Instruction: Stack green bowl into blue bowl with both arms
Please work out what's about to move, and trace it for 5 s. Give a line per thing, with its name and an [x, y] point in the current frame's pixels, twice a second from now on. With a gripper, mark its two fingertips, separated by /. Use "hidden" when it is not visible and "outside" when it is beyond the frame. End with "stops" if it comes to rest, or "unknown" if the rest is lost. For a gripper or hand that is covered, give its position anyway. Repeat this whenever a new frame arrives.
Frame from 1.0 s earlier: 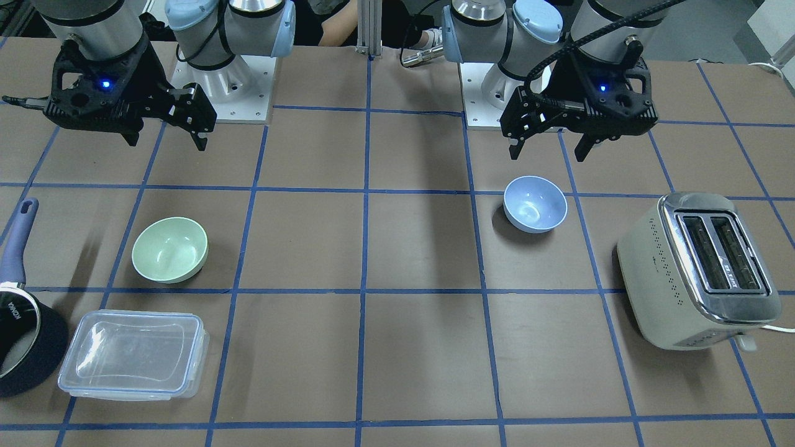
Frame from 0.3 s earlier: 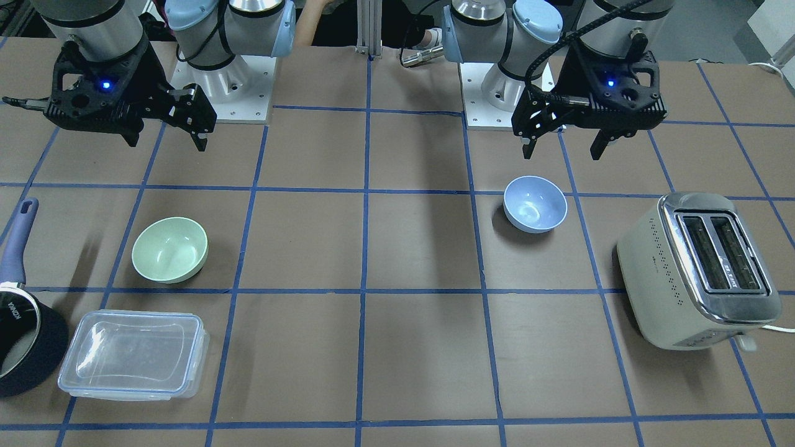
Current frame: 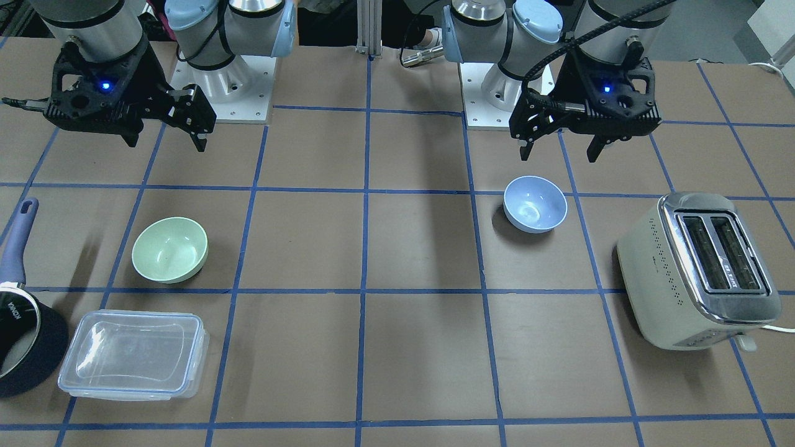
green bowl: [170, 250] [170, 250] [170, 250] [170, 250] [170, 250] [169, 248] [164, 243] [159, 237] [154, 232] [150, 232] [175, 238]
blue bowl: [535, 205] [535, 205] [535, 205] [535, 205] [535, 205] [525, 210] [476, 233] [426, 255] [381, 277] [369, 284] [365, 282]
robot's left gripper: [586, 158]/[524, 157] [561, 178]/[510, 178] [532, 199]/[490, 200] [523, 202]/[483, 203] [516, 205]/[485, 207] [500, 212]/[499, 212] [481, 227]/[478, 227] [387, 256]/[384, 256] [346, 280]/[344, 280] [339, 281]/[334, 281] [379, 282]/[340, 282]
robot's right gripper: [202, 148]/[139, 143] [202, 148]/[139, 144] [198, 151]/[136, 147] [142, 196]/[85, 192] [136, 229]/[86, 228] [156, 249]/[112, 249] [157, 251]/[139, 251] [144, 243]/[141, 243] [127, 234]/[123, 234] [124, 235]/[121, 236] [144, 243]/[141, 243]

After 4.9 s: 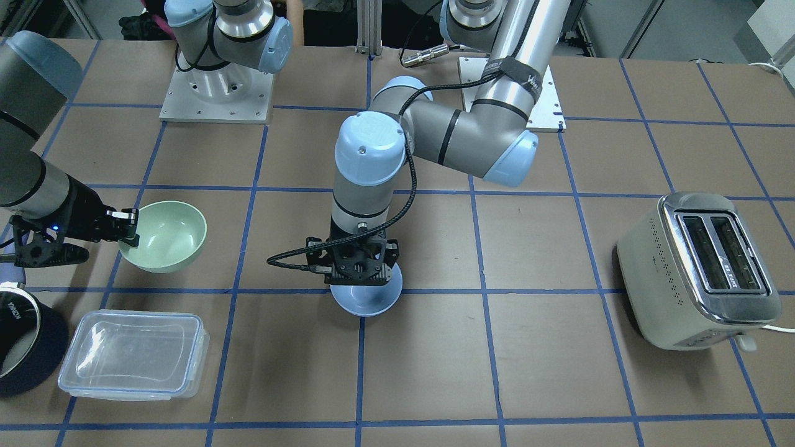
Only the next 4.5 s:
green bowl: [163, 236] [250, 251] [333, 267] [348, 271] [363, 276] stops
robot's left gripper: [366, 281]/[334, 281] [480, 253]/[430, 250] [558, 184]/[504, 178] [573, 171]/[518, 166] stops
robot's right gripper: [138, 241]/[135, 242] [213, 249]/[210, 249] [304, 264]/[301, 264] [335, 276]/[333, 276] [336, 273]/[334, 273] [337, 266]/[334, 266] [345, 273]/[310, 267] [251, 256]/[198, 249] [200, 185]/[138, 178] [201, 160]/[137, 154]

